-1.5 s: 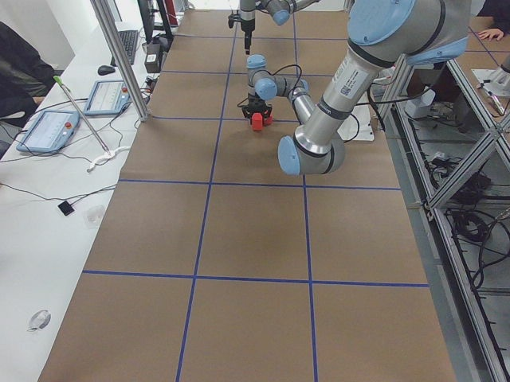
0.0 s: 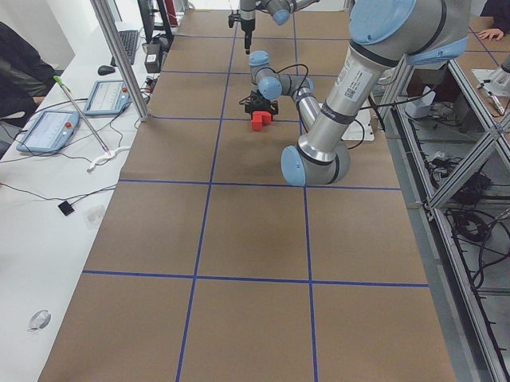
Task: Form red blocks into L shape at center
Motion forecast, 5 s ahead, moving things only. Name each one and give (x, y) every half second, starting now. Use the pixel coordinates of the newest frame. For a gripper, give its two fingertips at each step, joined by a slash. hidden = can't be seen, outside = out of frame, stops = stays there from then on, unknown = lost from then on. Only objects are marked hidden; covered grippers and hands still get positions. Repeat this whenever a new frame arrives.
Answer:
robot's left gripper: (271, 121)/(253, 119) (284, 138)/(265, 133) (271, 161)/(255, 148) (249, 199)/(240, 179) (240, 234)/(238, 209) (234, 249)/(238, 222) (234, 247)/(238, 220) (234, 253)/(239, 225) (234, 249)/(239, 222) stops
robot's right gripper: (249, 55)/(250, 46) (248, 51)/(250, 42) (246, 36)/(248, 28) (251, 19)/(252, 12) (256, 9)/(257, 2) (258, 5)/outside (253, 4)/outside (253, 5)/outside stops

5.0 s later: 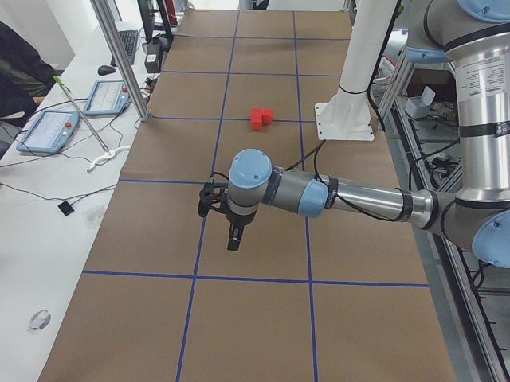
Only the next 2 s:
robot's left gripper: (232, 246)/(238, 218) (230, 254)/(236, 227) stops

